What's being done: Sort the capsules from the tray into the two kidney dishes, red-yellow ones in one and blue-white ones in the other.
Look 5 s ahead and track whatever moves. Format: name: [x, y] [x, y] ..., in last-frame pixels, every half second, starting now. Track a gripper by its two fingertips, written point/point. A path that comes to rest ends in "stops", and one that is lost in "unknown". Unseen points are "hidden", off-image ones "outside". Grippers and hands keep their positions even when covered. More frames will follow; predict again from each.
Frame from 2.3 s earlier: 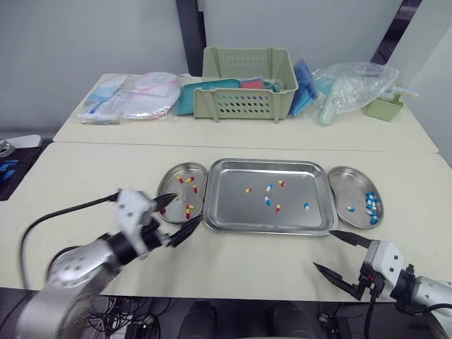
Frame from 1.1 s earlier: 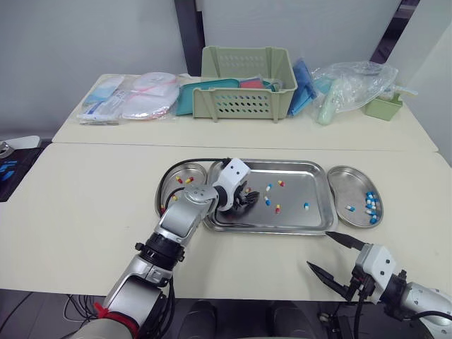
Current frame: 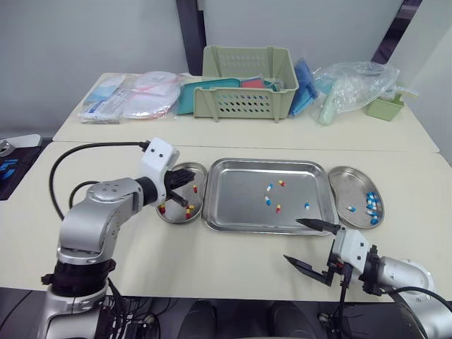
left gripper: [193, 172]/[196, 175] [177, 173]/[193, 180] [162, 172]/[186, 182] [173, 178]/[193, 188] [162, 178]/[182, 190] [109, 185]/[136, 200] [81, 220]/[109, 236] [89, 232]/[115, 252] [143, 228]/[164, 254] [184, 224]/[201, 255] [188, 222]/[206, 254]
right gripper: [295, 220]/[283, 255] [290, 216]/[279, 251] [289, 213]/[278, 248] [290, 213]/[278, 247] [290, 213]/[278, 247] [345, 208]/[329, 240] [419, 218]/[401, 246] [438, 226]/[420, 252] [430, 233]/[411, 260] [381, 227]/[366, 254] [298, 200]/[287, 220]

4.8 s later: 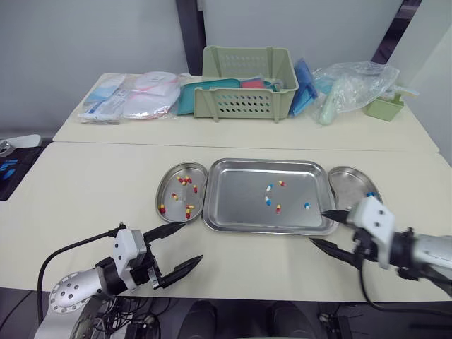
blue-white capsule: [267, 201] [267, 201] hidden [261, 201] hidden hidden [336, 176] stops
blue-white capsule: [350, 208] [350, 208] hidden [350, 208] hidden hidden [359, 215] stops
left gripper: [186, 223]/[203, 255] [190, 222]/[208, 254] [191, 221]/[210, 253] [196, 222]/[212, 256] [209, 221]/[221, 261] [211, 215]/[223, 255] [190, 204]/[208, 238] [105, 218]/[132, 237] [74, 233]/[102, 248] [76, 230]/[105, 248] [81, 229]/[110, 248]
right gripper: [320, 213]/[309, 238] [279, 194]/[270, 209] [266, 195]/[261, 204] [263, 199]/[261, 203] [323, 201]/[320, 204] [360, 193]/[345, 201] [381, 187]/[355, 203] [403, 209]/[384, 233] [423, 223]/[407, 249] [423, 225]/[407, 251] [419, 224]/[404, 250]

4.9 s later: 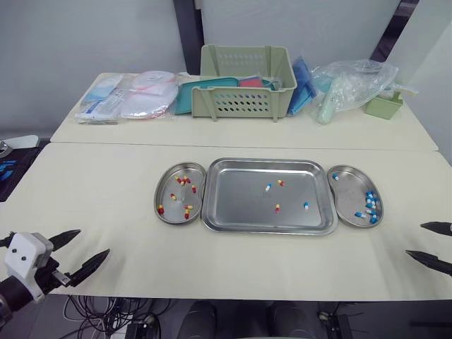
left gripper: [81, 230]/[110, 249] [83, 234]/[113, 252] [87, 242]/[117, 259] [149, 210]/[174, 236] [222, 194]/[245, 216] [260, 189]/[277, 201] [270, 199]/[285, 208] [278, 201]/[288, 210] [271, 198]/[275, 202] [229, 188]/[232, 192] [169, 193]/[177, 198]
right gripper: [420, 225]/[405, 250] [390, 223]/[377, 252] [344, 222]/[332, 255] [333, 227]/[321, 260] [327, 225]/[314, 257] [326, 225]/[313, 257] [328, 227]/[313, 259] [326, 228]/[311, 259] [322, 226]/[307, 258] [299, 225]/[290, 262] [293, 223]/[286, 262]

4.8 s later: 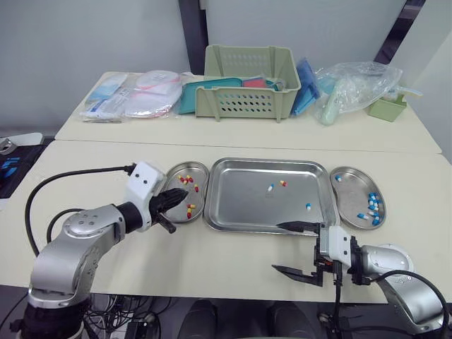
left gripper: [186, 190]/[189, 193] [144, 198]/[158, 205] [103, 206]/[128, 217] [74, 224]/[105, 238] [121, 234]/[145, 257] [172, 231]/[192, 259] [191, 229]/[209, 259] [196, 225]/[215, 254] [199, 220]/[218, 249] stops
right gripper: [276, 225]/[271, 266] [317, 220]/[307, 256] [359, 214]/[343, 246] [415, 213]/[396, 240] [435, 221]/[416, 245] [436, 237]/[417, 261] [380, 226]/[364, 256] [296, 190]/[278, 213] [270, 183]/[256, 191] [267, 184]/[258, 192] [264, 185]/[261, 189]

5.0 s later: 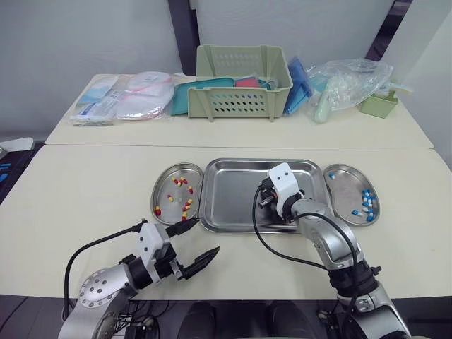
blue-white capsule: hidden [261, 186] hidden [355, 205] [354, 206] [355, 219] stops
blue-white capsule: [360, 215] [360, 215] [360, 215] [360, 215] [367, 223] stops
left gripper: [201, 219]/[220, 246] [201, 220]/[220, 249] [210, 222]/[225, 258] [216, 220]/[228, 261] [198, 205]/[217, 237] [86, 215]/[117, 230] [76, 231]/[106, 244] [78, 239]/[108, 252] [124, 226]/[152, 239] [193, 204]/[217, 215] [262, 182]/[282, 191]
right gripper: [264, 185]/[261, 189] [263, 185]/[260, 189] [324, 191]/[321, 194] [367, 194]/[358, 198] [383, 184]/[355, 196] [416, 220]/[398, 245] [407, 225]/[391, 252] [362, 225]/[346, 254] [335, 225]/[319, 252] [337, 225]/[319, 250] [339, 225]/[319, 249]

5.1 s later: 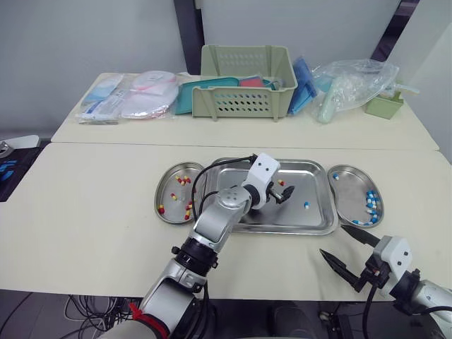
red-yellow capsule: [281, 183] [282, 183] hidden hidden hidden [182, 200] [192, 198] stops
left gripper: [275, 177]/[295, 186] [280, 179]/[293, 184] [284, 181]/[291, 183] [255, 180]/[259, 184] [194, 183]/[198, 187] [173, 182]/[187, 189] [163, 176]/[189, 191] [105, 194]/[133, 207] [67, 242]/[96, 256] [154, 227]/[173, 257] [197, 229]/[211, 263]
right gripper: [340, 225]/[319, 249] [337, 224]/[315, 248] [335, 223]/[312, 247] [324, 226]/[304, 255] [285, 217]/[276, 256] [274, 215]/[266, 254] [274, 215]/[264, 255] [352, 206]/[333, 234] [423, 222]/[400, 243] [423, 231]/[401, 253] [412, 229]/[393, 255]

